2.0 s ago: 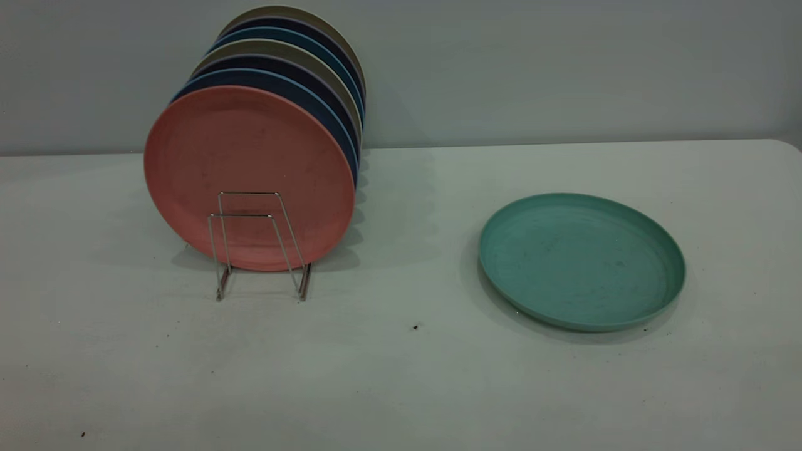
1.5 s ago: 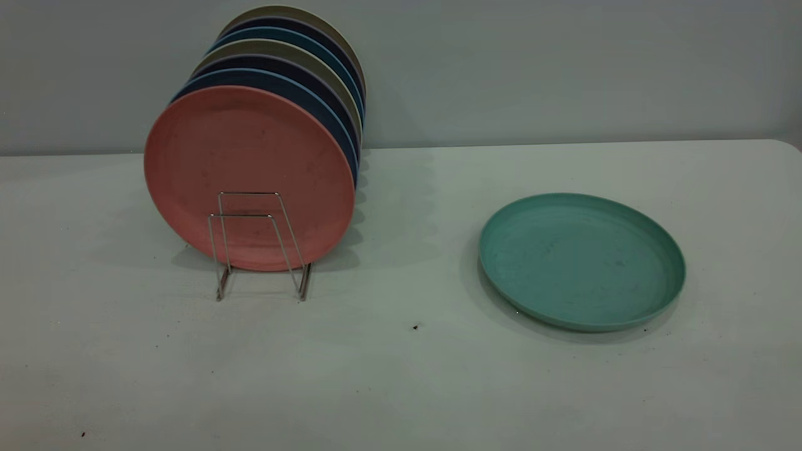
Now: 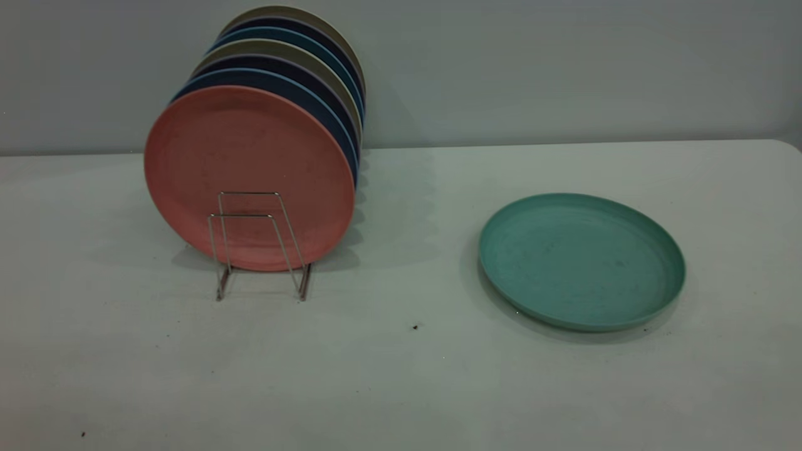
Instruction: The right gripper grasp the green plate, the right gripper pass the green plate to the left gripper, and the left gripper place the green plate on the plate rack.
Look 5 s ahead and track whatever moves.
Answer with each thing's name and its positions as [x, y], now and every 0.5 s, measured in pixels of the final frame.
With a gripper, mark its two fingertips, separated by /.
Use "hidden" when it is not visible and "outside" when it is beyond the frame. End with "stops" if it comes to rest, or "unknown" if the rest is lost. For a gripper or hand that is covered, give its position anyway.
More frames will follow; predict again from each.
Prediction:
green plate: [581, 262] [581, 262] [581, 262] [581, 262] [581, 262] [581, 262] [581, 262] [578, 265] [573, 264] [537, 246] [409, 250]
robot's left gripper: outside outside outside [48, 133]/[92, 103] [97, 129]/[138, 97] [125, 109]/[165, 78] [124, 103]/[164, 78] [124, 102]/[164, 78] [140, 102]/[178, 73] [242, 192]/[278, 166] [255, 219]/[292, 192]
robot's right gripper: outside outside [712, 101]/[748, 113] [589, 176]/[621, 190] [630, 206]/[656, 224] [687, 223]/[712, 241] [670, 246]/[693, 264] [637, 265]/[654, 276] [661, 269]/[661, 269] [617, 219]/[618, 220] [492, 223]/[493, 223]

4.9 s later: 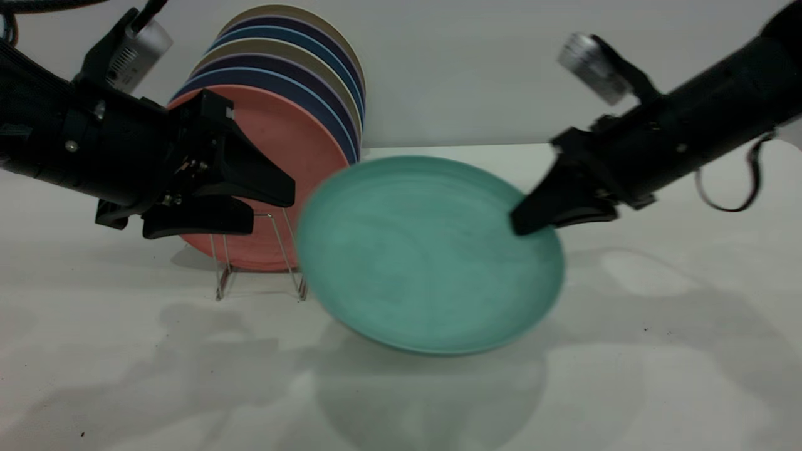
green plate: [430, 254] [343, 236] [277, 254] [112, 201] [147, 109] [177, 122] [194, 155] [212, 188] [237, 200] stops
robot's left gripper: [254, 221]/[291, 195] [265, 212]/[284, 198] [245, 195]/[253, 195] [112, 143]/[110, 151] [185, 36]/[181, 48] [208, 13]/[205, 25] [223, 61]/[220, 72] [238, 128]/[236, 140] [250, 45]/[250, 94] outside outside/[59, 95]
robot's right gripper: [521, 225]/[521, 225] [421, 192]/[424, 194] [515, 224]/[547, 236] [598, 203]/[630, 220] [604, 202]/[636, 219] [604, 202]/[636, 219] [605, 203]/[637, 220] [606, 207]/[638, 223] [607, 207]/[638, 223] [581, 210]/[611, 227] [556, 213]/[594, 208]

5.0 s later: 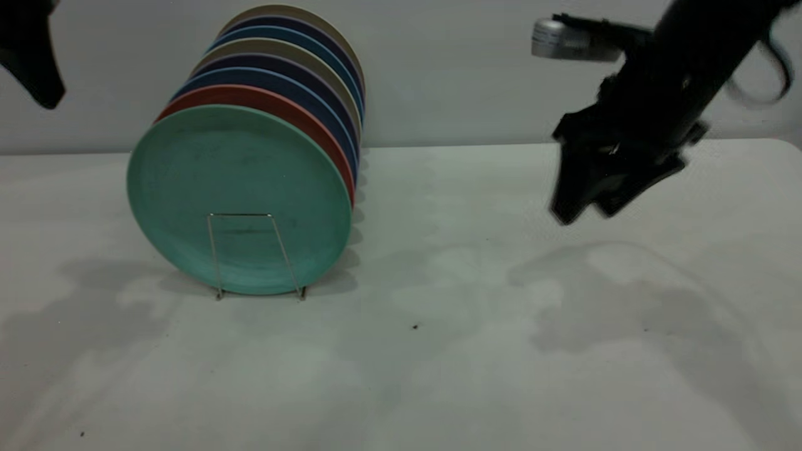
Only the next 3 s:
robot's left gripper: outside/[59, 95] outside outside outside outside outside outside
robot's right gripper: [556, 213]/[594, 208] [787, 83]/outside outside outside outside outside outside

